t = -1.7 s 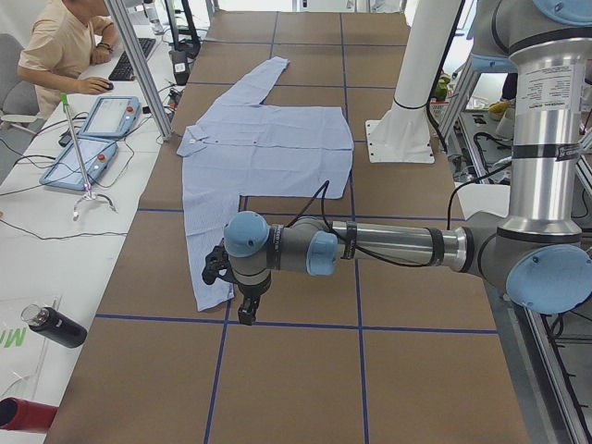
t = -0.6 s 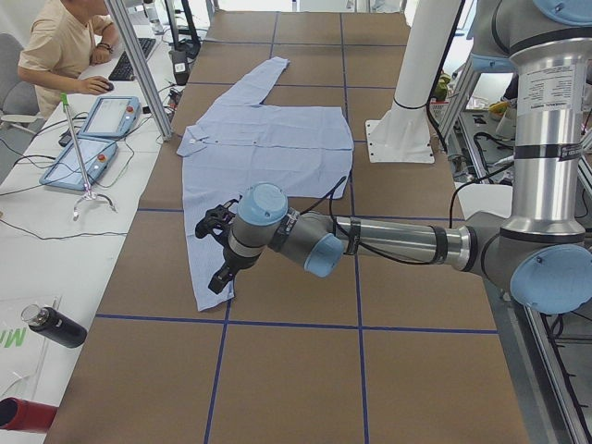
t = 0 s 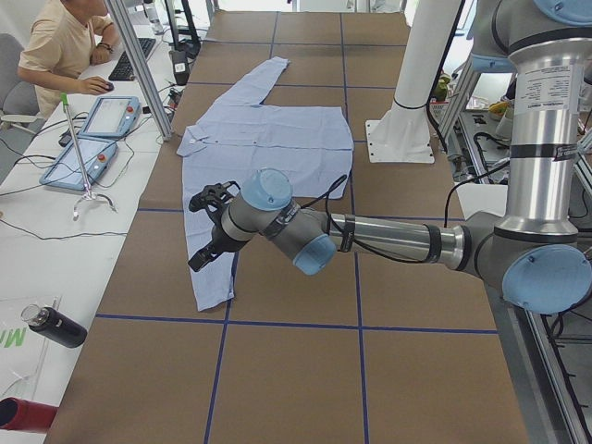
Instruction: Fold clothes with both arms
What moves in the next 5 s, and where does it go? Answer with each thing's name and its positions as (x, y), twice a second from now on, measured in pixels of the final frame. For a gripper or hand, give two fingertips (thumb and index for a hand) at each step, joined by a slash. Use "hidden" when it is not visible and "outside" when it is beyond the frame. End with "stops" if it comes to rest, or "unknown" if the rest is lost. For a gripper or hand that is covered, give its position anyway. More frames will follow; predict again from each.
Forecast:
robot's right gripper: (290, 1)/outside (285, 24)/(285, 18) (281, 48)/(283, 43) (281, 59)/(285, 54) (283, 62)/(286, 58) (282, 63)/(285, 60) (282, 63)/(285, 61) (281, 60)/(281, 60) (267, 54)/(267, 54) (247, 61)/(247, 61) (223, 80)/(223, 80)

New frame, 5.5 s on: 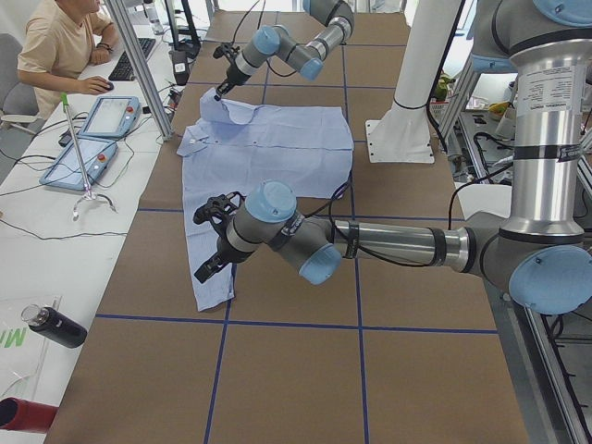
hand (person's right) on the left: (104, 81)/(113, 86) (104, 81)/(113, 86) (104, 81)/(113, 86) (104, 81)/(113, 86) (104, 81)/(113, 86) (104, 81)/(113, 86) (104, 81)/(113, 86) (102, 80)/(111, 84) (99, 77)/(107, 81) (92, 77)/(99, 81) (59, 105)/(63, 109)
hand (person's left) on the right: (92, 57)/(93, 64) (92, 57)/(93, 64) (92, 57)/(93, 64) (92, 57)/(93, 64) (92, 57)/(93, 64) (92, 57)/(93, 64) (92, 57)/(93, 64) (92, 57)/(94, 64) (92, 57)/(95, 63) (90, 59)/(93, 65) (69, 83)/(75, 85)
robot's left gripper: (203, 278)/(229, 258) (203, 280)/(230, 260) (204, 280)/(230, 260) (196, 267)/(222, 245) (201, 250)/(223, 228) (199, 244)/(219, 221) (210, 247)/(226, 225) (220, 279)/(232, 256) (226, 302)/(239, 280) (221, 302)/(233, 284) (218, 301)/(228, 285)
robot's right gripper: (217, 106)/(217, 105) (219, 122)/(220, 121) (213, 128)/(225, 118) (211, 98)/(224, 85) (223, 64)/(229, 52) (261, 35)/(262, 24) (280, 23)/(279, 14) (286, 21)/(285, 13) stops

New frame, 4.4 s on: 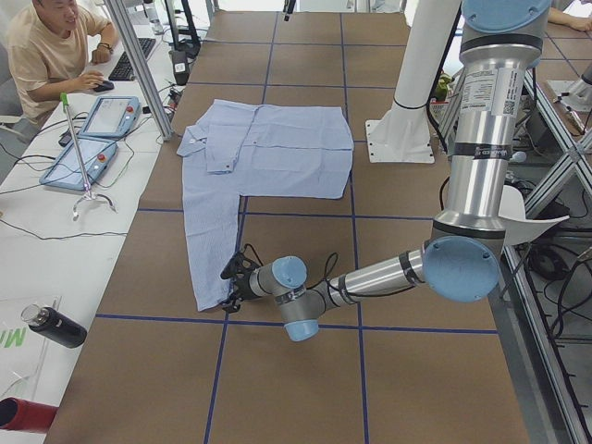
light blue shirt: (253, 170) (253, 170) (253, 170) (253, 170) (253, 170) (253, 170) (253, 169) (255, 165) (257, 161) (259, 157) (263, 152)
green-handled reacher tool: (80, 157) (80, 157) (80, 157) (80, 157) (80, 157) (80, 157) (80, 157) (75, 155) (71, 153) (62, 147) (25, 112)
hand (person's right) on the left: (96, 74)/(104, 78) (63, 102)/(68, 106) (50, 112)/(54, 116) (49, 112)/(53, 116) (49, 113)/(53, 117) (52, 111)/(56, 115) (54, 108)/(57, 112) (49, 99)/(51, 105) (44, 90)/(44, 97) (40, 81)/(39, 91) outside
hand (person's left) on the right: (92, 56)/(95, 63) (71, 80)/(77, 83) (61, 91)/(69, 92) (60, 92)/(68, 92) (61, 82)/(68, 81) (64, 56)/(70, 52) (67, 35)/(72, 29) (67, 36)/(72, 35) (66, 37)/(71, 40) (66, 38)/(71, 45) outside
robot's left gripper: (222, 303)/(234, 284) (218, 301)/(228, 285) (219, 303)/(229, 286) (219, 303)/(230, 287) (220, 303)/(230, 286) (223, 301)/(232, 288) (229, 299)/(234, 291) (233, 281)/(233, 281) (218, 239)/(218, 239) (208, 151)/(208, 151) (223, 100)/(223, 100)

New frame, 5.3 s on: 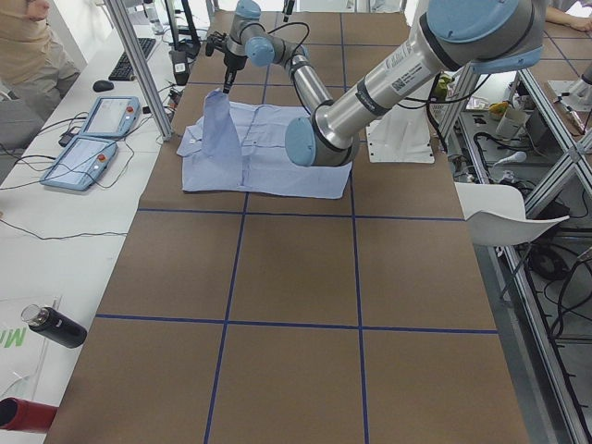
green-handled reacher tool: (5, 92) (21, 67) (38, 41) (56, 37) (75, 40) (88, 42) hidden hidden hidden hidden hidden
hand (person's right) on the left: outside outside (48, 31)/(53, 41) (35, 30)/(39, 38) (18, 27)/(21, 35) (6, 26)/(8, 32) outside outside outside outside (72, 27)/(75, 36)
hand (person's left) on the right: outside outside (51, 32)/(56, 40) (60, 33)/(66, 40) (73, 34)/(79, 40) (82, 31)/(88, 37) (83, 20)/(88, 26) (84, 9)/(89, 14) outside outside outside
robot's left gripper: (226, 94)/(226, 93) (249, 98)/(249, 97) (255, 92)/(255, 90) (245, 96)/(248, 85) (241, 114)/(248, 100) (264, 138)/(273, 121) (295, 170)/(300, 150) (318, 193)/(320, 173) (323, 194)/(325, 181) (329, 197)/(331, 187) (331, 199)/(332, 189)
robot's right gripper: (285, 22)/(284, 13) (285, 22)/(284, 14) (285, 22)/(284, 14) (285, 22)/(284, 14) (282, 21)/(283, 14) (294, 34)/(296, 29) (320, 62)/(323, 55) (329, 69)/(332, 62) stops

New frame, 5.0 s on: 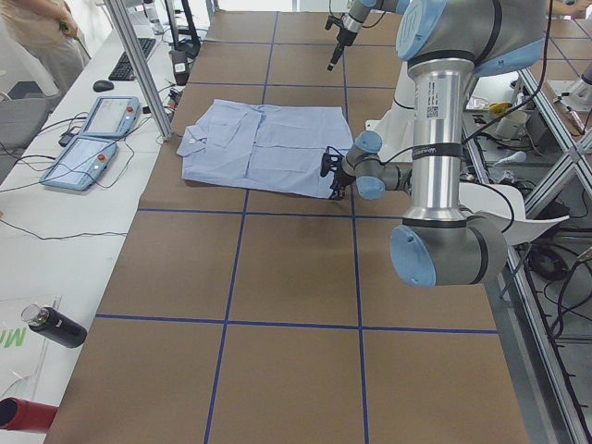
robot's left gripper: (331, 199)/(332, 189) (333, 198)/(334, 189) (335, 198)/(336, 189) (336, 199)/(337, 191) (338, 195)/(338, 194) (339, 188)/(339, 187) (339, 183)/(339, 182) (334, 180)/(334, 179) stops
robot's right gripper: (329, 70)/(332, 62) (329, 70)/(332, 62) (328, 70)/(332, 63) (328, 71)/(331, 63) (328, 71)/(331, 63) (327, 74)/(331, 67) (326, 83)/(330, 77) (329, 90)/(332, 87) (335, 97)/(336, 94) (336, 103)/(338, 101) (338, 106)/(340, 103)

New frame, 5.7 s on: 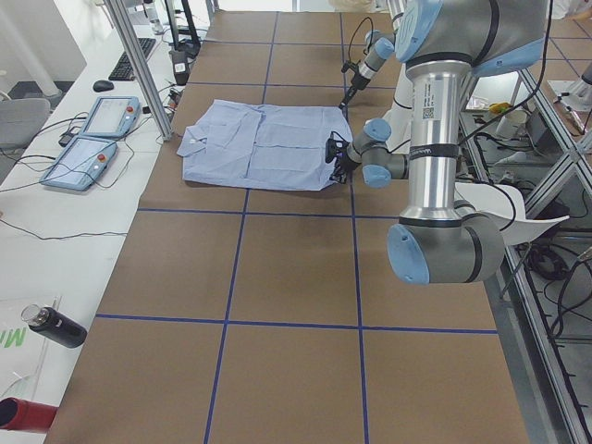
light blue shirt: (266, 147) (266, 147) (266, 147) (268, 146) (276, 143) (284, 140) (277, 140) (265, 143) (264, 145) stops
robot's left gripper: (331, 179)/(331, 178) (331, 179)/(331, 178) (331, 178)/(331, 178) (332, 173)/(332, 172) (349, 134)/(349, 134) (353, 120)/(353, 120) (297, 136)/(297, 136) (253, 130)/(253, 129) (240, 133)/(240, 133) (238, 138)/(238, 137) (236, 143)/(236, 143)
robot's right gripper: (340, 108)/(341, 105) (340, 110)/(341, 108) (339, 108)/(339, 108) (339, 101)/(339, 101) (348, 70)/(348, 70) (347, 54)/(347, 54) (314, 56)/(314, 56) (279, 53)/(279, 53) (265, 65)/(265, 65) (258, 78)/(259, 77) (261, 100)/(267, 90)

